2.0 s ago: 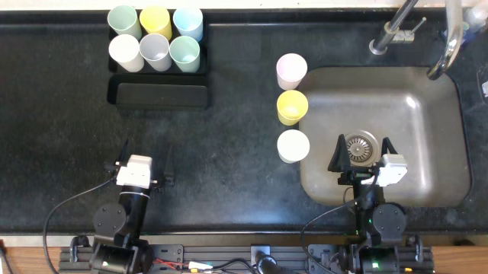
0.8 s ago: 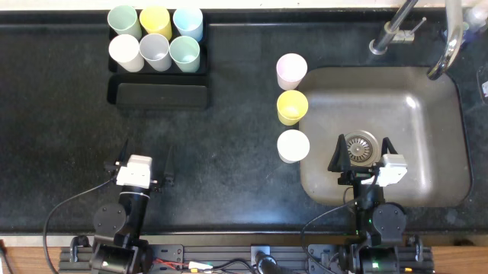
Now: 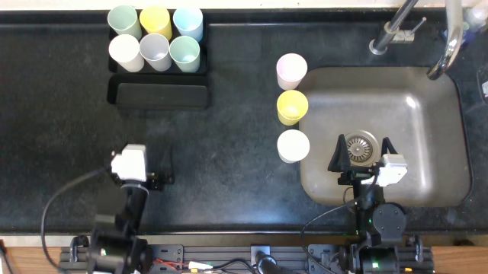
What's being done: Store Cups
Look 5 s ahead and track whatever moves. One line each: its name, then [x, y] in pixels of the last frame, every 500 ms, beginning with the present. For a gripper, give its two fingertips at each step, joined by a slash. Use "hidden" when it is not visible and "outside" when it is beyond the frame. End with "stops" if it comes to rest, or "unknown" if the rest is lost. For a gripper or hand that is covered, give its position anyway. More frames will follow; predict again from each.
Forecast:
pink cup: [291, 72] [291, 72] [291, 72] [291, 72] [289, 71] [284, 68] [251, 52] [171, 55] [122, 93] [119, 86] [116, 81]
robot's left gripper: [127, 141]/[166, 145] [182, 31]/[223, 33] [260, 64]/[297, 69] [256, 69]/[293, 68] [248, 68]/[283, 64] [262, 66]/[272, 65] [259, 62]/[259, 62] [122, 64]/[122, 64] [105, 103]/[105, 103] [98, 91]/[98, 90] [97, 91]/[98, 90]

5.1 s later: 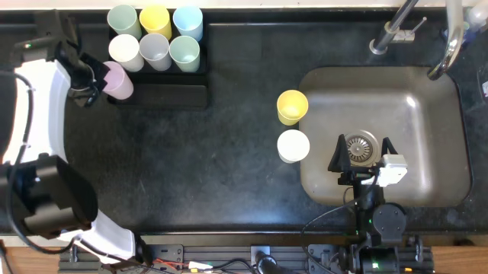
yellow cup: [292, 107] [292, 107] [292, 107] [292, 107] [292, 107] [292, 107] [292, 107] [289, 105] [246, 91] [158, 78] [151, 78]
robot's left gripper: [99, 90]/[100, 90] [105, 90]/[105, 89] [102, 96]/[110, 85] [101, 95]/[126, 64] [256, 112]/[294, 99] [252, 120]/[285, 103] [251, 119]/[284, 102] [263, 117]/[275, 111] [242, 94]/[243, 93] [138, 92]/[139, 92] [145, 92]/[145, 92]

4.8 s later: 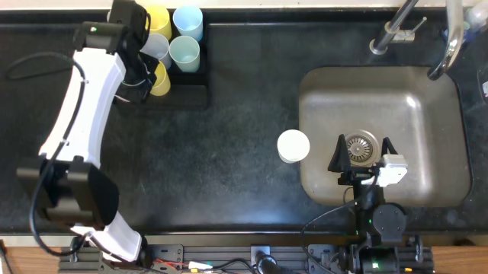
robot's left gripper: [144, 90]/[144, 90] [143, 93]/[143, 93] [146, 93]/[146, 93] [146, 94]/[146, 93] [147, 100]/[148, 99] [142, 118]/[153, 86] [86, 138]/[125, 110] [106, 122]/[150, 124] [123, 139]/[164, 145] stops

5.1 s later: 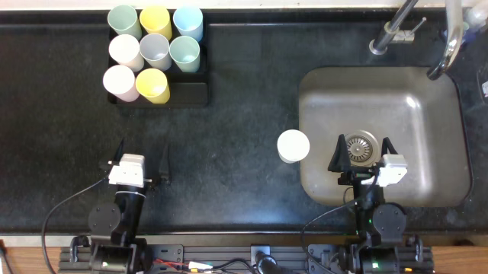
white cup: [293, 146] [293, 146] [293, 146] [293, 146] [293, 146] [286, 128] [275, 99] [265, 69] [184, 82] [193, 78] [192, 82]
robot's right gripper: [344, 137]/[386, 140] [356, 131]/[403, 135] [325, 123]/[368, 110] [306, 136]/[336, 112] [303, 142]/[330, 118] [300, 141]/[327, 117] [309, 140]/[309, 140] [283, 63]/[283, 63] [198, 72]/[198, 72] [207, 69]/[208, 68] [204, 74]/[204, 74]

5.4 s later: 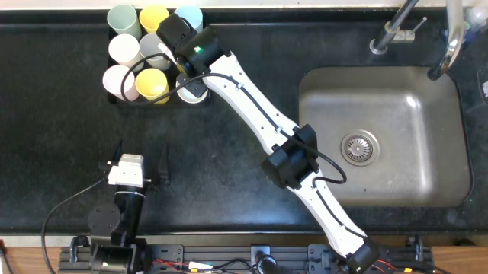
robot's right gripper: [206, 78]/[206, 78] [208, 81]/[208, 81] [197, 95]/[217, 67] [192, 75]/[217, 48] [319, 9]/outside [341, 72]/[390, 76] [359, 112]/[402, 123] [368, 130]/[409, 145] [368, 134]/[407, 148] [366, 134]/[406, 147] [336, 139]/[379, 138]

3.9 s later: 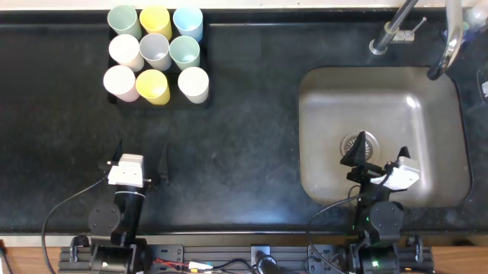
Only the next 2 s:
robot's right gripper: [365, 135]/[405, 149] [368, 134]/[408, 148] [338, 138]/[380, 138] stops

